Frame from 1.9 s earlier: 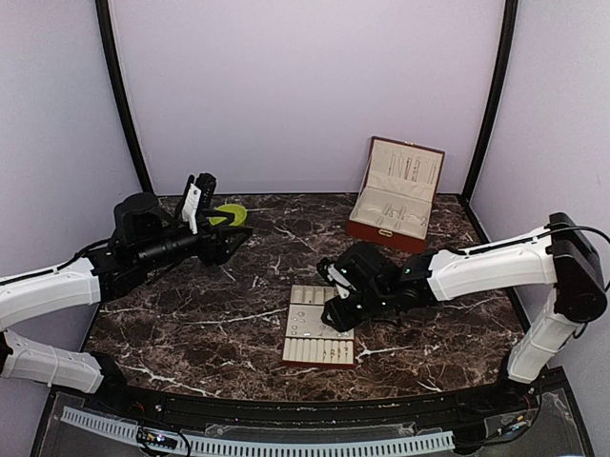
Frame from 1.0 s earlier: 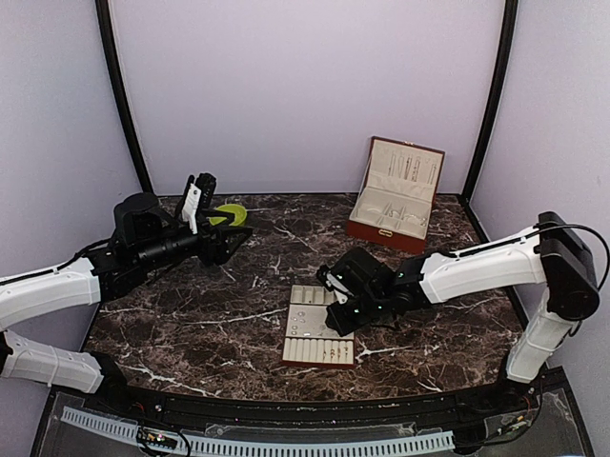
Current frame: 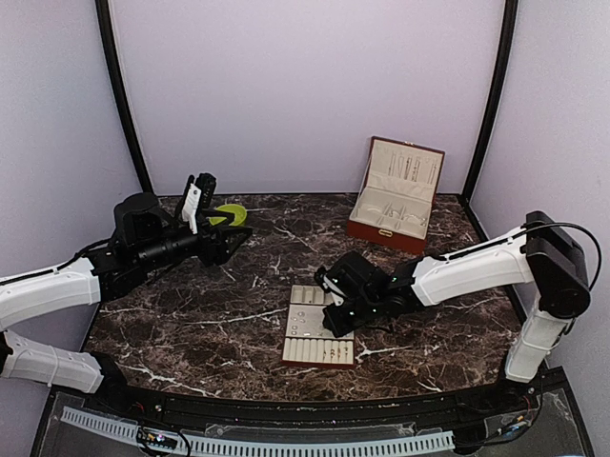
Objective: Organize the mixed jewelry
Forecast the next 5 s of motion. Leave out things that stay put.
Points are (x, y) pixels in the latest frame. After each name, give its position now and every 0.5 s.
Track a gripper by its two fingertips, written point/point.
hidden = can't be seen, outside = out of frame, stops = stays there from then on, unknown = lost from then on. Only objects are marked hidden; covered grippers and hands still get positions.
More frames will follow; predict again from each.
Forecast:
beige jewelry tray: (319, 326) (319, 326) (319, 326) (319, 326) (324, 327) (334, 330) (328, 327) (323, 325) stops
robot's right gripper: (325, 325)/(328, 324) (329, 310)/(342, 305) (359, 304)/(371, 303) (354, 299)/(366, 299) (351, 295)/(358, 294) (346, 288)/(348, 288) (324, 284)/(325, 283) (311, 278)/(319, 272) (352, 289)/(360, 284) (367, 310)/(373, 307) (372, 318)/(377, 316)

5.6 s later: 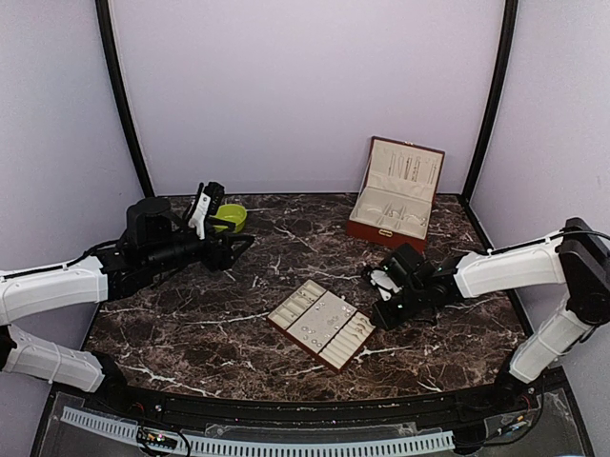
beige jewelry tray: (322, 325) (320, 320) (327, 309) (344, 295) (357, 285) (366, 265) (378, 240) (385, 224) (389, 220) (390, 217) (390, 215)
robot's right gripper: (371, 322)/(376, 319) (369, 321)/(372, 320) (374, 316)/(375, 315) (389, 306)/(390, 305) (402, 299)/(403, 299) (408, 280)/(409, 280) (417, 256)/(418, 256) (422, 235)/(422, 235) (432, 224)/(433, 224) (429, 223)/(430, 223) (429, 220)/(432, 219)

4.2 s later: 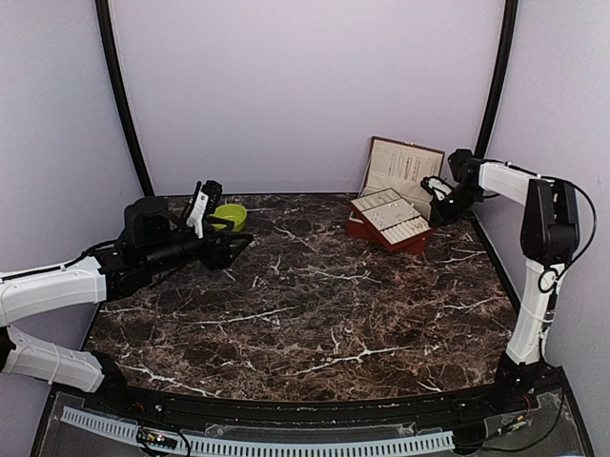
robot's right gripper: (430, 225)/(430, 225) (429, 222)/(430, 222) (431, 216)/(436, 215) (431, 215)/(440, 212) (441, 193)/(454, 194) (437, 209)/(447, 217) (427, 222)/(436, 229) (421, 223)/(428, 228) (421, 226)/(425, 229) (422, 225)/(424, 227) (423, 223)/(423, 223)

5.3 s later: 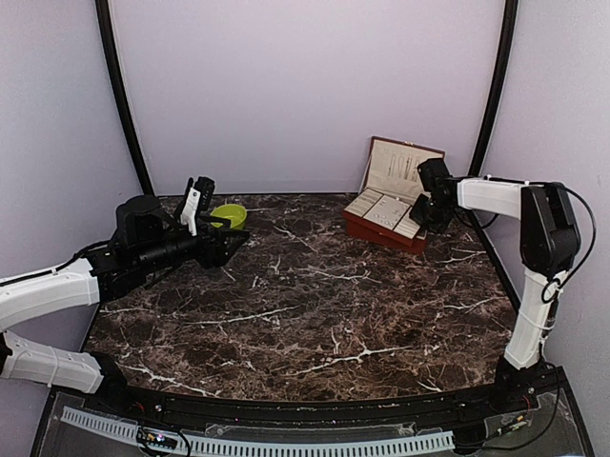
beige jewelry tray: (386, 215) (391, 218) (398, 217) stops
robot's right gripper: (423, 223)/(424, 224) (430, 222)/(431, 222) (437, 219)/(437, 220) (437, 216)/(437, 216) (436, 213)/(436, 213) (436, 214)/(436, 214) (432, 217)/(432, 217) (427, 212)/(436, 215) (435, 180)/(461, 187) (433, 166)/(458, 173) (432, 169)/(455, 172)

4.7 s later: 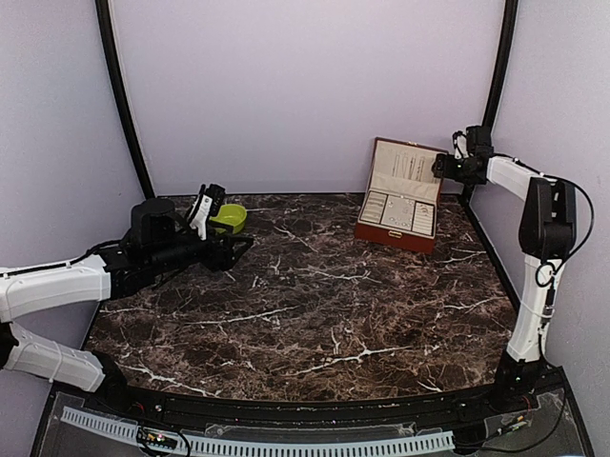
beige jewelry tray: (398, 214) (398, 214) (396, 214) (383, 212) (378, 218) hidden hidden hidden hidden hidden hidden
red-brown jewelry box: (401, 196) (401, 196) (398, 197) (383, 202) (379, 215) (378, 221) stops
robot's left gripper: (232, 229)/(251, 240) (233, 235)/(252, 246) (233, 234)/(252, 245) (233, 234)/(252, 245) (231, 228)/(250, 239) (228, 222)/(247, 233) (224, 218)/(244, 229) (188, 204)/(207, 204) (185, 204)/(204, 203) (183, 203)/(203, 203) (173, 205)/(197, 201)
robot's right gripper: (433, 168)/(457, 174) (425, 170)/(448, 172) (419, 168)/(440, 168) (400, 177)/(422, 173) (404, 211)/(429, 210) (404, 242)/(431, 236) (404, 218)/(429, 217) (387, 199)/(412, 201) (380, 217)/(403, 218) (378, 215)/(403, 218) (399, 204)/(429, 211)

